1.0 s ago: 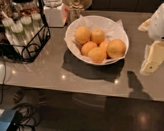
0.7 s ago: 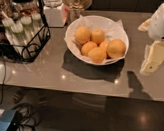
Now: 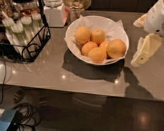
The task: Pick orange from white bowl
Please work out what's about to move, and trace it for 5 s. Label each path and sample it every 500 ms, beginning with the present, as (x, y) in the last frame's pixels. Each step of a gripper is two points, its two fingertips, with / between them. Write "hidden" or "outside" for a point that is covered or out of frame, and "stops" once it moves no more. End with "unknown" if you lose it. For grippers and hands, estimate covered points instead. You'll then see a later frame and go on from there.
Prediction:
cream two-finger gripper: (134, 64)/(135, 24) (123, 56)/(127, 23) (116, 53)/(121, 27) (115, 54)/(121, 29) (113, 53)/(120, 31) (112, 53)/(117, 32) (111, 54)/(116, 35) (110, 56)/(115, 38) (109, 56)/(115, 39) (109, 55)/(115, 41) (109, 55)/(114, 42)

